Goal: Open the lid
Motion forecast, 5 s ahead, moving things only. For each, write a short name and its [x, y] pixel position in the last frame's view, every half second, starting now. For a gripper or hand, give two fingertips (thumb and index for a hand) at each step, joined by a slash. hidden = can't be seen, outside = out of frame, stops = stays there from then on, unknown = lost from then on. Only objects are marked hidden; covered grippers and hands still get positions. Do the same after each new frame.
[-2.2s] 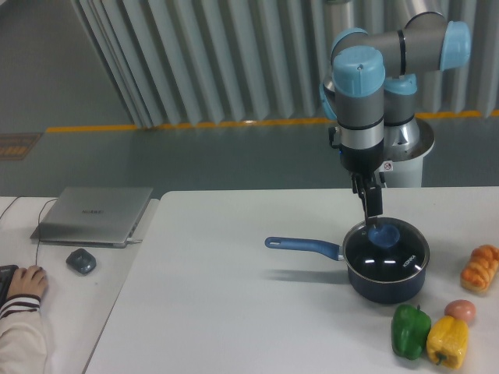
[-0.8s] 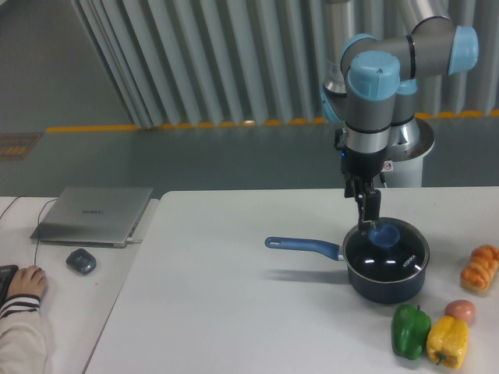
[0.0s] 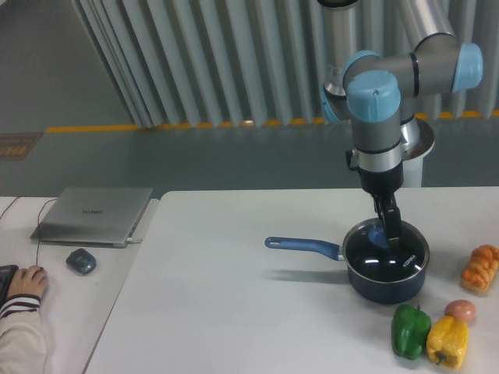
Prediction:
glass lid with blue knob: [386, 249] [386, 249] [386, 249] [386, 249] [386, 249] [374, 250] [344, 250] [333, 249] stops
blue saucepan: [377, 259] [377, 259] [377, 259] [377, 259] [377, 259] [365, 261] [336, 264] [325, 265] stops
green bell pepper: [410, 332] [410, 332] [410, 332] [410, 332] [410, 332] [410, 332] [408, 326] [406, 303] [410, 267] stops
yellow bell pepper: [448, 342] [448, 342] [448, 342] [448, 342] [448, 342] [448, 342] [448, 339] [450, 330] [450, 321] [405, 332] [399, 333]
brown egg: [460, 312] [460, 312] [460, 312] [460, 312] [460, 312] [460, 312] [460, 310] [461, 304] [464, 295] [462, 300] [462, 313]
black two-finger gripper: [384, 229]/[395, 245] [387, 235]/[396, 252] [376, 222]/[380, 236] [372, 219]/[376, 232] [367, 215]/[371, 228] [364, 214]/[368, 227] [352, 216]/[359, 230] [333, 219]/[347, 235] [325, 222]/[345, 238] [317, 213]/[354, 233] [313, 217]/[358, 230]
hand, black sleeve on the left: outside outside outside outside [254, 265]/[263, 235] [275, 271]/[280, 249] [257, 297]/[253, 280] [257, 314]/[251, 296] [252, 317]/[250, 295] outside outside
hand, black sleeve on the right: outside outside outside outside outside outside outside [395, 313]/[421, 299] [419, 306]/[448, 303] [349, 350]/[379, 339] outside

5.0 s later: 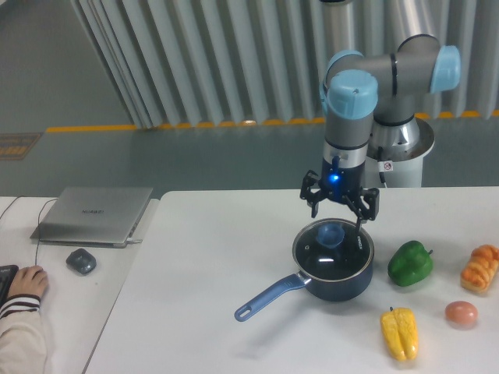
glass lid with blue knob: [333, 249] [333, 249] [333, 249] [333, 249] [333, 249] [333, 249] [327, 248] [326, 246] [324, 242] [323, 237] [327, 234]
brown egg: [462, 313] [464, 322] [461, 314] [456, 303] [457, 302] [458, 307] [461, 315] [462, 320] [460, 315] [458, 307] [457, 305]
black two-finger gripper: [313, 217]/[358, 230] [303, 224]/[351, 237] [302, 231]/[350, 243] [306, 234]/[351, 245] [307, 236]/[351, 247] [306, 237]/[350, 248] [307, 235]/[340, 248] [308, 233]/[339, 246] [307, 225]/[339, 241] [309, 218]/[335, 236] [312, 215]/[336, 233]

